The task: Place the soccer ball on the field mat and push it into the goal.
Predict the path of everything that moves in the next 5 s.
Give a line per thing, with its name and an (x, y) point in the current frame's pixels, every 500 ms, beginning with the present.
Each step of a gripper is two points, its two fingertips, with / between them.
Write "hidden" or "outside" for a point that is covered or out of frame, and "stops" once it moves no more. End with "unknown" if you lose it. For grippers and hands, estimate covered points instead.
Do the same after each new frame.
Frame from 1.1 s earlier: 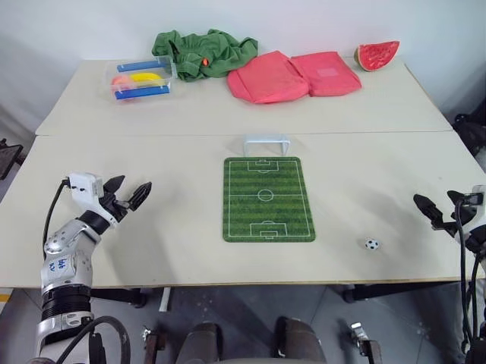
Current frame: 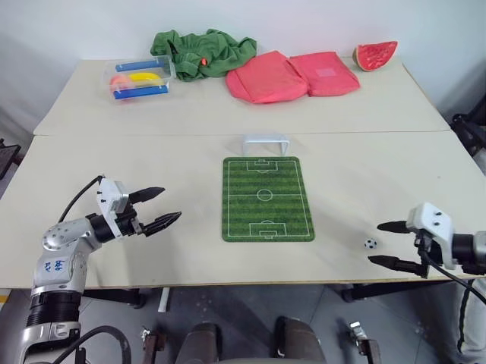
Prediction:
small soccer ball: (371, 244) (367, 242) (335, 237) (260, 227) (264, 227) (262, 227) (262, 227) (262, 225) (258, 202) (253, 141) (251, 143)
left gripper: (165, 189)/(181, 212) (166, 190)/(182, 216) (168, 196)/(181, 225) (173, 213)/(178, 249) (177, 213)/(184, 248) (178, 209)/(186, 243) (180, 205)/(188, 240) (182, 204)/(189, 240) (182, 201)/(190, 237) (172, 191)/(182, 223) (130, 181)/(150, 202)
right gripper: (377, 227)/(368, 258) (364, 232)/(360, 251) (327, 231)/(326, 242) (252, 222)/(255, 235) (256, 222)/(258, 235) (254, 220)/(257, 237) (252, 202)/(255, 221) (253, 232)/(253, 236) (255, 209)/(255, 213) (278, 147)/(278, 154) (327, 180)/(322, 205)

